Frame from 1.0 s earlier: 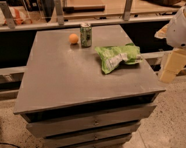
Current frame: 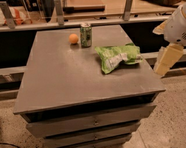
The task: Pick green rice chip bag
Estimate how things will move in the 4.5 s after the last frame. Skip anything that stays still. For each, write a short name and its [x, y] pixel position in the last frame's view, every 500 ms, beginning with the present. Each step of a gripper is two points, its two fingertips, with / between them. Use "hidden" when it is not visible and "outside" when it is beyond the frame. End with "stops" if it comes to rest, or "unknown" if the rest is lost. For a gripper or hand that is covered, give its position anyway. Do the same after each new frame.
green rice chip bag: [118, 57] [118, 57] [118, 57] [118, 57] [118, 57] [117, 57] [115, 58] [113, 58] [112, 56] [110, 51]
robot gripper: [157, 77]/[153, 32] [153, 69]/[150, 30] [149, 64]/[146, 31] [144, 64]/[141, 35] [137, 67]/[135, 40] [132, 67]/[128, 43] [127, 66]/[124, 46] [125, 62]/[122, 47] [124, 55]/[122, 45] [124, 51]/[121, 40]

